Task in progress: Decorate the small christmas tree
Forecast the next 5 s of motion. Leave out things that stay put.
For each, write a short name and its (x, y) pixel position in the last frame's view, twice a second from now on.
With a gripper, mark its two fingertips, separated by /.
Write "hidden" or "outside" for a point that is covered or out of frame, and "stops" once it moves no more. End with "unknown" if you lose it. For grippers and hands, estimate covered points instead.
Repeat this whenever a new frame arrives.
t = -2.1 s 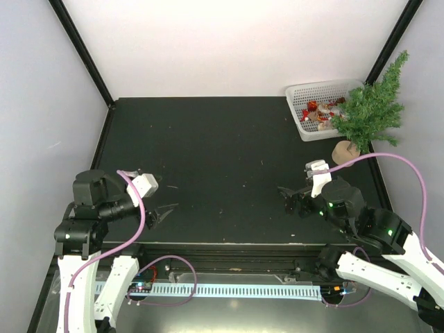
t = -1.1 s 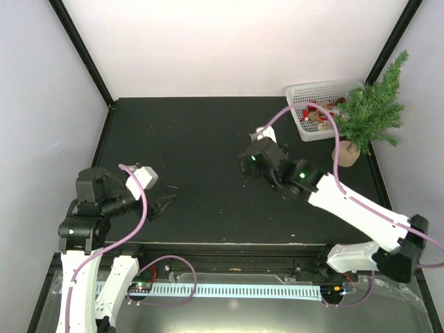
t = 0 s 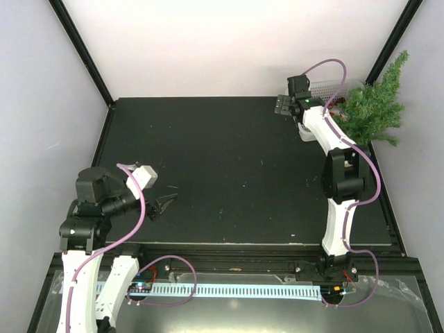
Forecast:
white perforated plastic basket: (326, 109) (326, 109) (324, 109) (308, 116) (260, 146) (218, 171) (217, 174) (216, 175) (216, 175) (221, 177) (229, 181)
string lights with clear battery box: hidden hidden hidden hidden hidden (234, 178) hidden hidden (229, 187) (234, 189) (243, 193)
wooden snowman ornament: hidden hidden hidden hidden hidden (236, 185) (230, 190) (228, 192) (228, 192) (233, 194) (243, 197)
robot's left gripper: (157, 172)/(176, 195) (157, 173)/(176, 196) (158, 173)/(176, 197) (157, 173)/(176, 197) (154, 172)/(174, 195) (152, 170)/(173, 193) (148, 169)/(171, 190) (104, 165)/(138, 168) (98, 166)/(133, 168) (104, 166)/(139, 170) (108, 166)/(141, 171)
robot's right gripper: (282, 105)/(306, 109) (281, 112)/(305, 115) (277, 120)/(299, 123) (255, 126)/(276, 125) (201, 172)/(216, 160) (200, 233)/(210, 210) (196, 214)/(210, 191) (164, 183)/(186, 167) (154, 153)/(177, 141) (171, 167)/(192, 154) (182, 188)/(202, 172)

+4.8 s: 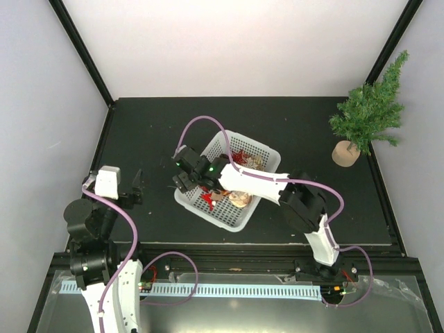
white perforated plastic basket: (228, 180) (231, 184) (231, 184) (225, 184) (207, 183) (205, 183) (205, 183) (205, 183) (200, 186) (197, 186) (195, 187)
string lights with clear battery box: (241, 192) (245, 194) (245, 194) (240, 193) (225, 190) (223, 190) (223, 190) (223, 190) (218, 194) (215, 195) (214, 195)
wooden snowman ornament: (241, 196) (246, 198) (246, 198) (242, 197) (226, 194) (224, 194) (224, 194) (224, 195) (217, 198) (214, 198) (212, 198)
robot's left gripper: (106, 166)/(140, 171) (109, 166)/(142, 172) (110, 166)/(143, 172) (111, 166)/(144, 172) (111, 166)/(144, 173) (113, 166)/(146, 174) (140, 163)/(162, 178) (158, 186)/(173, 207) (144, 187)/(158, 209) (138, 167)/(155, 189) (156, 157)/(176, 184)
robot's right gripper: (179, 180)/(198, 166) (184, 179)/(206, 164) (188, 173)/(212, 162) (177, 185)/(200, 177) (154, 177)/(175, 174) (156, 172)/(177, 168) (206, 150)/(231, 147) (221, 158)/(247, 154) (226, 160)/(252, 156) (257, 132)/(288, 131) (332, 105)/(363, 120)

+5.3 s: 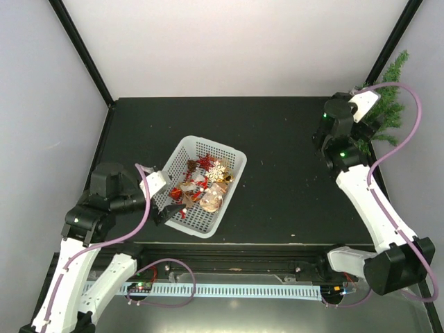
small green christmas tree: (367, 114) (367, 114) (367, 114) (367, 114) (366, 115) (352, 116) (319, 118) (289, 135) (273, 154) (264, 160) (264, 162)
robot's right gripper: (354, 96)/(383, 115) (366, 77)/(394, 96) (375, 70)/(400, 89) (381, 76)/(397, 88) (388, 81)/(391, 83) (378, 82)/(380, 83) (333, 76)/(335, 76) (299, 102)/(302, 102) (276, 121)/(279, 121) (265, 131)/(272, 130) (259, 134)/(289, 126)

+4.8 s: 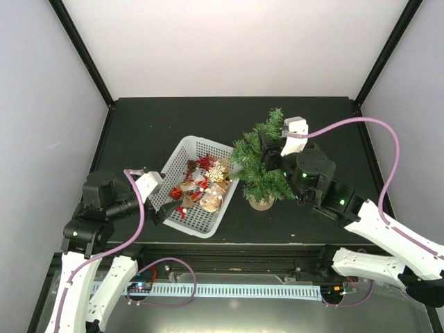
robot's left gripper: (165, 176)/(182, 201) (162, 174)/(180, 198) (155, 161)/(176, 182) (141, 172)/(164, 192) (141, 176)/(162, 197) (166, 171)/(177, 189) (202, 163)/(206, 169) (209, 176)/(214, 182) (210, 182)/(216, 190) (210, 189)/(216, 196) (209, 196)/(213, 200)
robot's right gripper: (260, 132)/(280, 127) (266, 139)/(296, 130) (248, 169)/(276, 154) (265, 182)/(290, 172) (256, 207)/(272, 198) (245, 227)/(260, 217) (255, 212)/(274, 206) (264, 206)/(284, 201) (266, 206)/(287, 201) (261, 209)/(283, 202) (259, 209)/(280, 202)

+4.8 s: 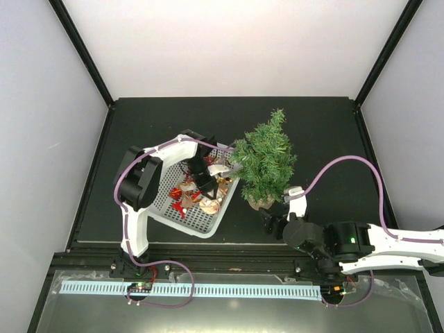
string lights with clear battery box: (214, 196) (213, 198) (209, 183) (209, 186) (209, 187) (210, 188) (210, 188) (210, 189) (209, 189) (208, 188) (206, 187)
wooden snowman ornament: (212, 200) (211, 202) (204, 188) stops
robot's left gripper: (209, 194)/(213, 201) (210, 197)/(212, 200) (207, 176)/(210, 181) (202, 173)/(206, 179) (204, 182)/(211, 191) (207, 183)/(214, 194) (209, 186)/(215, 196) (208, 187)/(213, 195) (205, 183)/(209, 190) (199, 179)/(206, 190) (198, 175)/(205, 186)

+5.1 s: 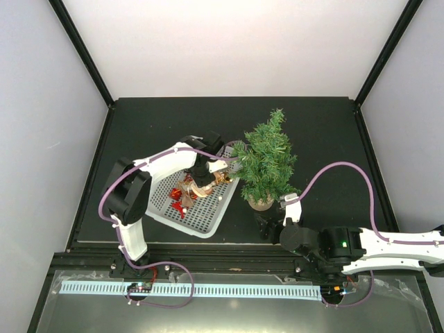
string lights with clear battery box: (206, 186) (206, 186) (206, 185) (199, 173) (192, 148) (166, 132) (150, 145) (135, 158) (130, 164) (132, 162) (133, 155)
wooden snowman ornament: (205, 185) (205, 185) (206, 186) (207, 185) (207, 185) (203, 190) (203, 191) (203, 191) (204, 198) (207, 197) (208, 197)
robot's left gripper: (199, 176)/(204, 184) (199, 177)/(204, 184) (199, 176)/(203, 183) (196, 157)/(201, 164) (182, 122)/(188, 131) (158, 108)/(166, 120) (135, 119)/(144, 134) (119, 135)/(128, 151) (105, 155)/(115, 171) (98, 163)/(108, 179) (91, 162)/(103, 176)
robot's right gripper: (255, 216)/(277, 209) (255, 217)/(277, 210) (255, 217)/(276, 210) (255, 217)/(276, 210) (251, 219)/(273, 211) (218, 222)/(237, 203) (188, 213)/(211, 192) (175, 197)/(200, 179) (176, 164)/(202, 152) (179, 142)/(208, 130) (184, 121)/(216, 109)

